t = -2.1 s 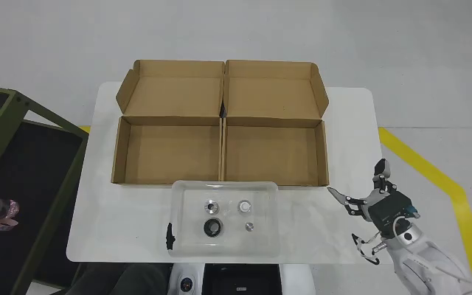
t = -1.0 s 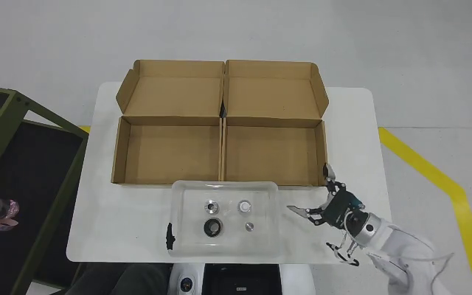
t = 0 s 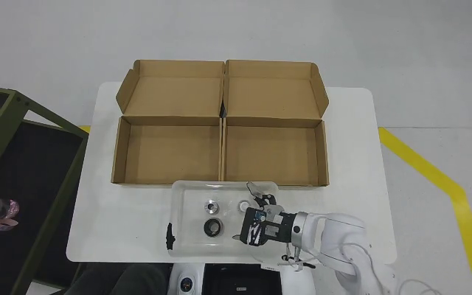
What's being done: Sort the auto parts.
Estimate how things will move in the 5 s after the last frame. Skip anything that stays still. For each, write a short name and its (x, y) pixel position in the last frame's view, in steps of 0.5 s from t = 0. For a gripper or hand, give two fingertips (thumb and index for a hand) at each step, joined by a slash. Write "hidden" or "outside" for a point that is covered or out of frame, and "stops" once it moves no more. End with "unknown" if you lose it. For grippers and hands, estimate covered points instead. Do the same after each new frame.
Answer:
small clear bottle with white cap: (244, 206) (244, 206) (244, 206) (243, 206) (241, 206) (231, 205) (230, 193) (236, 173) (244, 150) (244, 142) (242, 137)
white handheld controller: hidden hidden hidden hidden hidden hidden hidden hidden (101, 294) (107, 287) (116, 278)
robot's right gripper: (234, 239)/(247, 185) (232, 241)/(243, 189) (233, 237)/(243, 191) (235, 215)/(240, 196) (230, 214)/(234, 197) (219, 214)/(223, 195) (217, 200)/(222, 180) (225, 180)/(232, 161) (235, 154)/(243, 138) (234, 139)/(242, 125) (232, 137)/(239, 125)

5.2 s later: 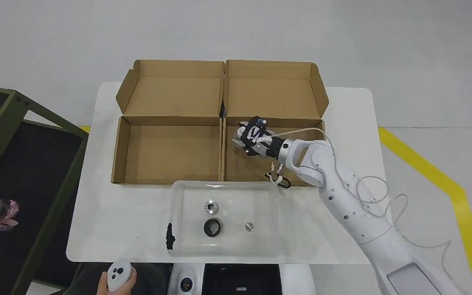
small silver metal plug: (249, 226) (249, 226) (249, 226) (249, 226) hidden hidden hidden hidden hidden (237, 217) (226, 200)
white handheld controller: (119, 275) (109, 284) (103, 289) hidden hidden hidden hidden hidden hidden hidden hidden
human left hand: (133, 268)/(104, 273) (124, 278)/(92, 286) (119, 284)/(85, 294) outside outside outside outside outside outside outside outside
robot's right gripper: (232, 138)/(239, 126) (229, 140)/(242, 118) (230, 158)/(245, 121) (232, 211)/(245, 163) (239, 235)/(248, 189) (242, 243)/(248, 197) (246, 243)/(249, 201) (247, 240)/(249, 208) (245, 229)/(245, 223) (235, 220)/(235, 215) (223, 201)/(224, 195)

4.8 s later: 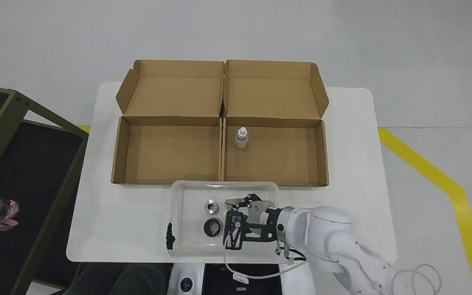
small silver metal plug: (229, 207) (221, 189) (228, 177) (236, 164) (244, 156) hidden hidden hidden hidden (260, 149) (260, 149)
white handheld controller: hidden hidden hidden hidden (106, 292) (118, 286) (123, 283) (119, 288) (114, 293) hidden hidden
robot's right gripper: (228, 209)/(229, 204) (219, 191)/(220, 185) (224, 179)/(226, 173) (232, 165)/(234, 160) (245, 154)/(247, 150) (253, 151)/(254, 147) (256, 152)/(258, 148) (252, 156)/(259, 139) (247, 162)/(256, 139) (224, 198)/(230, 170) (206, 216)/(209, 188)

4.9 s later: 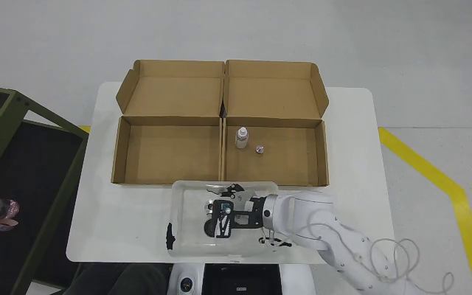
silver metal bushing: (212, 207) hidden hidden hidden hidden hidden hidden hidden (194, 190) (194, 184) (193, 172)
robot's right gripper: (208, 215)/(211, 186) (201, 221)/(202, 194) (206, 216)/(207, 192) (209, 215)/(210, 191) (209, 216)/(210, 193) (208, 216)/(209, 193) (205, 212)/(206, 198) (195, 209)/(196, 194) (188, 203)/(190, 187) (189, 190)/(192, 174) (187, 178)/(191, 162)

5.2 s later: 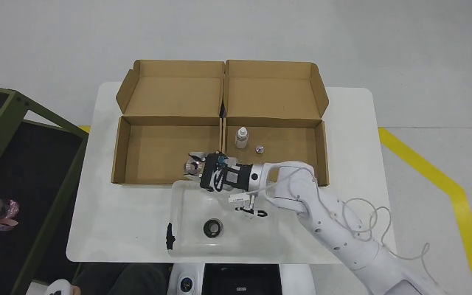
silver metal bushing: (192, 167) (196, 147) hidden hidden hidden hidden hidden (206, 140) stops
white handheld controller: (59, 291) (66, 276) (72, 264) (75, 258) (71, 258) (58, 270) (44, 283) hidden hidden hidden hidden
human left hand: (77, 287)/(44, 294) (83, 268)/(49, 278) (88, 257)/(57, 265) (90, 251)/(62, 258) (86, 250)/(60, 258) (74, 261)/(44, 273) (61, 274)/(28, 290) outside outside outside outside
robot's right gripper: (185, 173)/(190, 157) (190, 152)/(195, 138) (191, 147)/(196, 135) (195, 144)/(199, 132) (196, 146)/(202, 129) (185, 148)/(191, 125) (174, 173)/(178, 146) (180, 216)/(182, 186) (196, 240)/(196, 209) (205, 243)/(205, 210) (209, 244)/(209, 208)

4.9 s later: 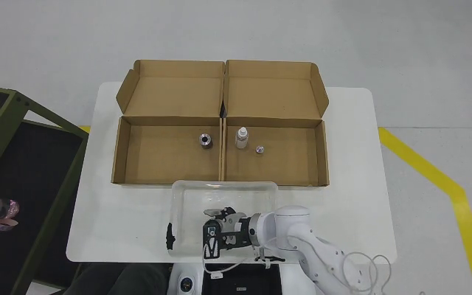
black bearing ring: (213, 227) (213, 227) (210, 226) (201, 219) (194, 203) (189, 187) (191, 173) (195, 159) (199, 155) (202, 157) (202, 158)
white handheld controller: hidden hidden hidden hidden hidden hidden hidden (64, 283) (74, 275) stops
human left hand: outside outside outside outside outside outside outside (82, 276)/(47, 288) (91, 267)/(59, 278) stops
robot's right gripper: (209, 245)/(208, 209) (208, 244)/(207, 211) (204, 238)/(204, 216) (197, 231)/(198, 207) (187, 215)/(190, 190) (183, 199)/(187, 173) (184, 184)/(190, 159) (188, 170)/(194, 147) (193, 163)/(199, 143) (195, 165)/(200, 146) (195, 166)/(199, 147)

